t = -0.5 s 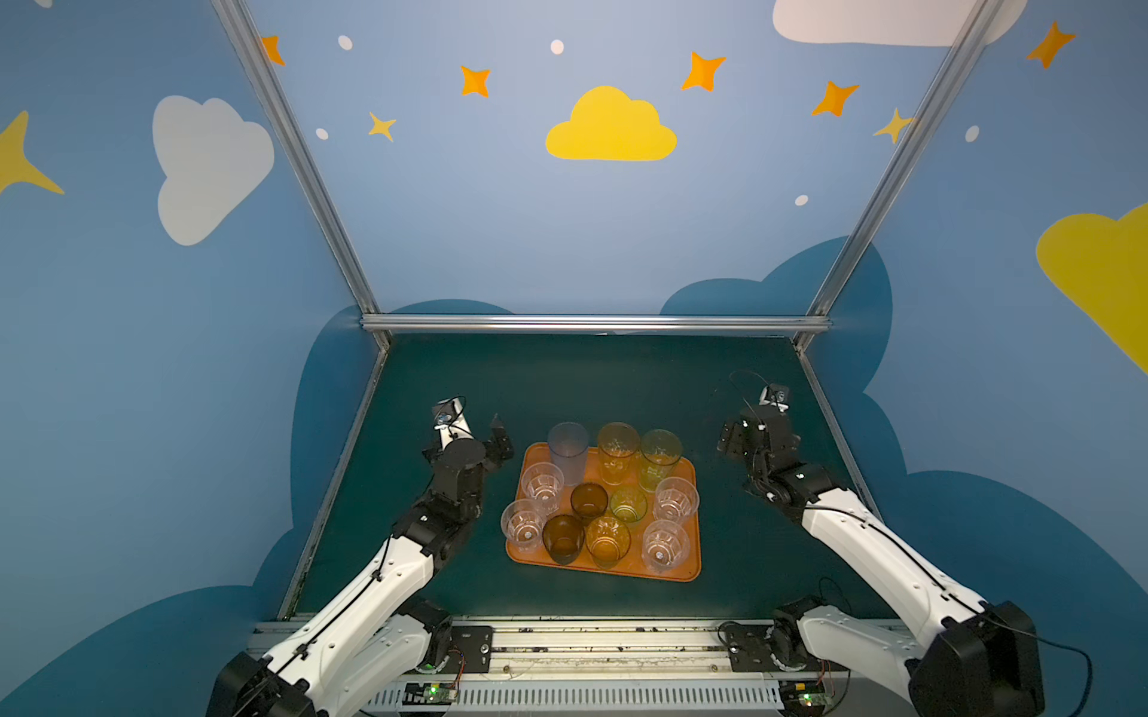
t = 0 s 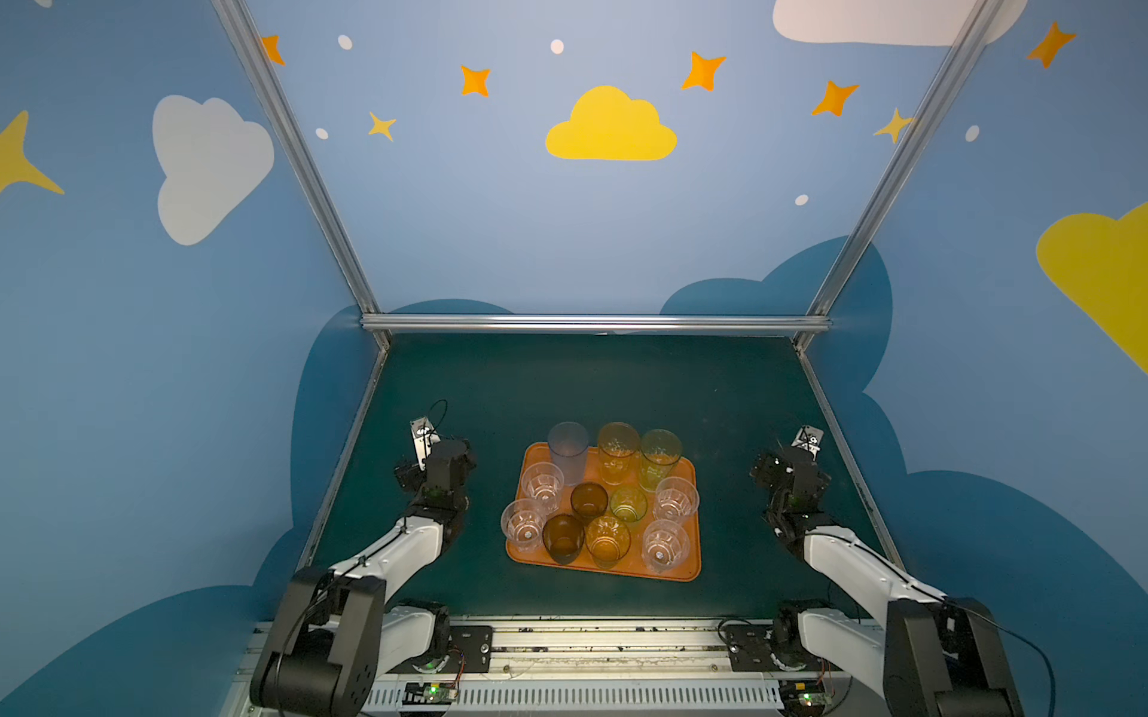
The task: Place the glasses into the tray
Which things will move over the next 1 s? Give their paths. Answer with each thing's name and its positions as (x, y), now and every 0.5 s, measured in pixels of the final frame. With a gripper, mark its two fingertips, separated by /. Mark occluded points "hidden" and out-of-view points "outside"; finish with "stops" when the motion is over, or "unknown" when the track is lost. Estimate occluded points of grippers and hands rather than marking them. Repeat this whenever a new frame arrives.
robot's right gripper: (770, 450)/(810, 466) (768, 442)/(804, 457) (734, 435)/(770, 439)

